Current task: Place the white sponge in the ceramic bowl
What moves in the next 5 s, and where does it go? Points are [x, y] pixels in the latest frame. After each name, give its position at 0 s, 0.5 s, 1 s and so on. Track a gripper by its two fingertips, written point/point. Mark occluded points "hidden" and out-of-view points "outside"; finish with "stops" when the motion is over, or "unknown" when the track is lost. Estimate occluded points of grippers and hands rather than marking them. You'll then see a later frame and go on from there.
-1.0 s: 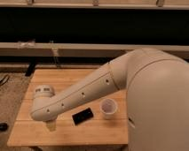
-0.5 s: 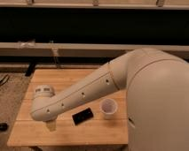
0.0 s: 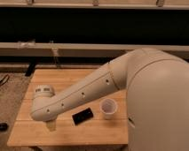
white sponge: hidden hidden hidden hidden [41, 111] [41, 111] [41, 111] [41, 111] [38, 110] [37, 99] [59, 85]
robot's right gripper: [52, 130]/[49, 107] [52, 130]/[49, 107] [52, 130]/[49, 107] [51, 129]/[48, 106] [43, 123]/[37, 102] [41, 120]/[33, 102] [41, 118]/[33, 102] [41, 117]/[36, 105] [37, 112]/[36, 108] [36, 100]/[36, 99] [60, 86]/[60, 85]

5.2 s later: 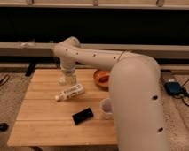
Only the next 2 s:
white sponge: [68, 80] [81, 76] [92, 76] [98, 75] [100, 73]
robot's right gripper: [66, 81]/[66, 80] [80, 77]/[81, 76] [92, 76]/[93, 75] [97, 79]/[99, 73] [97, 80]/[102, 66]

